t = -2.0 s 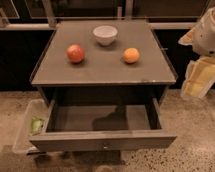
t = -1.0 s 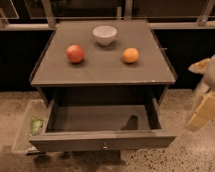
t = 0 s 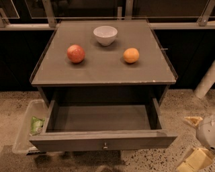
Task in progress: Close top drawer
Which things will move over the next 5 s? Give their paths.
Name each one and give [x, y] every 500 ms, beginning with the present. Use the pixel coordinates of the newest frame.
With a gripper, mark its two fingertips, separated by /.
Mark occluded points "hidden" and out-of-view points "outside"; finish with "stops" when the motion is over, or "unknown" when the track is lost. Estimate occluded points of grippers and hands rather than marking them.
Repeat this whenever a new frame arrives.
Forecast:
gray wooden drawer: [103, 122] [103, 122] [103, 122] [103, 122] [103, 122] [103, 122] [103, 122] [103, 120] [103, 116] [104, 114] [104, 113]
robot gripper: [184, 118]/[176, 171] [182, 131]/[176, 171] [175, 143]/[170, 171] [168, 151]/[168, 171] [162, 157]/[163, 168] [155, 158]/[155, 162] [144, 152]/[144, 155] [138, 143]/[138, 145] [136, 138]/[136, 141] [132, 134]/[133, 137] [127, 130]/[128, 133]

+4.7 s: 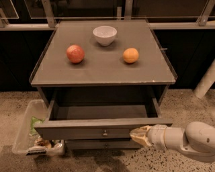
gray wooden drawer: [103, 114] [104, 112] [104, 107] [104, 106] [104, 104] [104, 103] [104, 102] stops
robot gripper: [130, 133]/[131, 135] [126, 128]/[126, 131] [124, 125]/[124, 127] [120, 121]/[121, 123] [118, 118]/[119, 121] [115, 115]/[115, 118] [114, 114]/[114, 116] [112, 111]/[112, 114] [111, 110]/[112, 112] [111, 109]/[112, 111] [118, 113]/[119, 115]

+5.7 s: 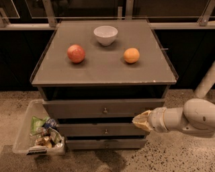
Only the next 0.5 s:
robot gripper: [133, 120]/[133, 122] [141, 108]/[131, 135]

